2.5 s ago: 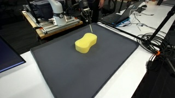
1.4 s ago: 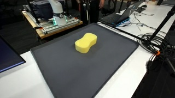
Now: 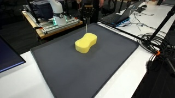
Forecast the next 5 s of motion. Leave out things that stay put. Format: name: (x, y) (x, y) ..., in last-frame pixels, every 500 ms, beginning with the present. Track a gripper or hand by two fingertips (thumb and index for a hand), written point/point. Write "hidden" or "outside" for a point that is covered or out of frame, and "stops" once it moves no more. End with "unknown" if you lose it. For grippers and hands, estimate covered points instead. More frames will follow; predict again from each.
thin wooden stick: (86, 27) (87, 35) (84, 41) (84, 43) (84, 41) (84, 33) (85, 29) (87, 29) (90, 29) (92, 29) (94, 31)
human hand on the left: (80, 1)/(79, 3) outside outside outside outside outside outside outside outside (85, 1)/(84, 4) (91, 2)/(91, 5)
gripper: (86, 23)/(87, 23) (86, 31)/(88, 31) (84, 38)/(85, 38) (83, 40)/(85, 40) (83, 39)/(85, 39) (83, 29)/(85, 28) (84, 25)/(86, 24) (86, 22)/(88, 22) (93, 23)/(94, 23) (94, 25)/(96, 26) (97, 29)/(98, 30)

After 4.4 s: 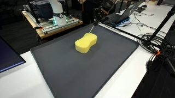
thin wooden stick: (92, 29) (94, 31) (95, 33) (93, 36) (91, 38) (89, 40) (86, 44) (84, 48) (82, 48) (78, 44) (74, 38)
human hand on the left: (83, 1)/(82, 3) (90, 2)/(89, 5) (96, 2)/(97, 6) (91, 3)/(91, 7) (86, 4)/(86, 7) (82, 4)/(81, 8) outside outside outside (77, 1)/(76, 2) (77, 1)/(76, 2)
gripper: (94, 25)/(95, 25) (97, 28)/(98, 29) (98, 30)/(99, 31) (97, 31)/(98, 32) (95, 34)/(96, 34) (89, 37)/(91, 37) (87, 41)/(89, 41) (83, 47)/(85, 47) (79, 45)/(80, 45) (75, 42)/(76, 41) (69, 36)/(71, 35)

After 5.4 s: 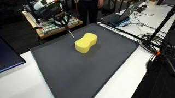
thin wooden stick: (71, 33) (79, 28) (86, 23) (88, 17) (91, 13) (95, 13) (98, 17) (95, 20) (89, 25) (87, 26) (86, 27)
human hand on the left: (78, 1)/(76, 2) outside outside (80, 1)/(78, 3) (81, 1)/(79, 3) (82, 1)/(80, 3) (83, 1)/(81, 4) (82, 1)/(80, 3) (81, 1)/(80, 3) outside outside
human hand on the right: (98, 6)/(98, 8) (98, 6)/(98, 8) (98, 6)/(98, 8) (98, 6)/(99, 8) (99, 5)/(100, 8) (100, 5)/(101, 8) (101, 5)/(101, 8) (101, 5)/(101, 8) stops
gripper: (67, 30)/(69, 30) (74, 23)/(76, 22) (85, 18)/(86, 18) (87, 13)/(88, 13) (92, 7)/(92, 8) (96, 7)/(97, 7) (100, 12)/(101, 12) (96, 16)/(96, 16) (89, 22)/(89, 21) (85, 23)/(86, 22) (84, 24)/(85, 23)

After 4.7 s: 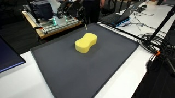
yellow sponge: (86, 43) (86, 43) (86, 43) (86, 43) (87, 43) (88, 42) (89, 42) (90, 42) stops
thin wooden stick: (86, 27) (86, 27) (86, 29) (86, 32) (88, 34) (90, 36) (91, 37) (92, 37) stops
human hand on the right: (100, 5)/(100, 8) (100, 5)/(100, 8) (100, 5)/(100, 8) (100, 5)/(101, 8) (101, 5)/(102, 7) (102, 4)/(103, 6) (102, 4)/(103, 6) (103, 4)/(103, 6) (103, 4)/(103, 6) (103, 4)/(103, 6) (101, 4)/(102, 7)
gripper: (84, 24)/(85, 23) (84, 24)/(85, 23) (85, 26)/(85, 25) (84, 29)/(85, 29) (87, 32)/(87, 32) (90, 33)/(90, 33) (92, 34)/(92, 33) (92, 34)/(93, 34) stops

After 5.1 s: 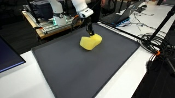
yellow sponge: (91, 42) (89, 42) (86, 42) stops
thin wooden stick: (92, 38) (90, 36) (87, 31) (88, 26) (92, 25) (93, 27) (94, 29) (95, 30) (97, 30) (96, 31) (95, 32)
gripper: (92, 35)/(92, 35) (89, 33)/(89, 33) (86, 29)/(86, 28) (88, 21)/(89, 20) (94, 19)/(95, 18) (95, 23)/(95, 23) (96, 26)/(96, 26) (97, 26)/(97, 26) (99, 26)/(100, 26) (99, 27)/(99, 27) (97, 28)/(98, 28)

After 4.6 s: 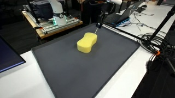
thin wooden stick: (96, 31) (95, 32) (94, 33) (91, 35) (88, 37) (86, 35) (86, 32) (84, 32) (83, 31) (83, 30) (84, 25)
gripper: (98, 28)/(99, 27) (97, 29)/(97, 28) (96, 30)/(96, 30) (92, 32)/(93, 32) (87, 36)/(88, 34) (85, 33)/(85, 32) (83, 30)/(83, 29) (80, 30)/(81, 28) (80, 29)/(81, 28) (79, 28)/(80, 27) (81, 21)/(82, 21)

